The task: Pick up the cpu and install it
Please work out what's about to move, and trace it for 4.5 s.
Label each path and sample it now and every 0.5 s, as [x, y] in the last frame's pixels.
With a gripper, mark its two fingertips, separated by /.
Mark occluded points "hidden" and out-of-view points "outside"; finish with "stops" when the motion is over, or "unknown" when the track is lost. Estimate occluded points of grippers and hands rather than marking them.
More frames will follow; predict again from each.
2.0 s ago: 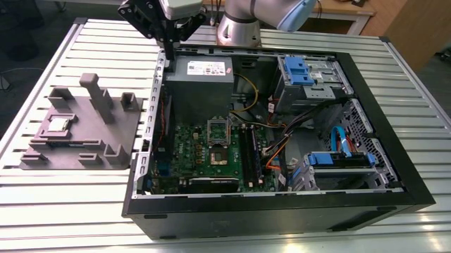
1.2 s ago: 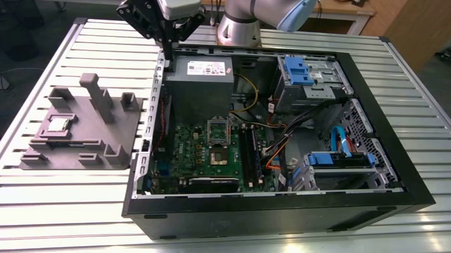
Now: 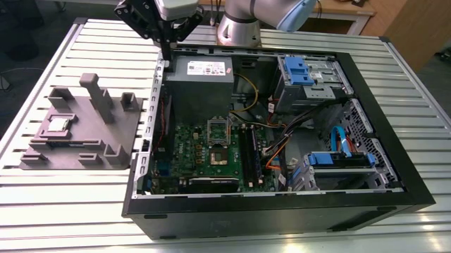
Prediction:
gripper: [170, 59]/[170, 59] [169, 60]/[169, 60] [168, 60]/[168, 60] [168, 60]/[168, 60] [166, 60]/[166, 60] [164, 60]/[164, 60] [163, 60]/[163, 60] stops

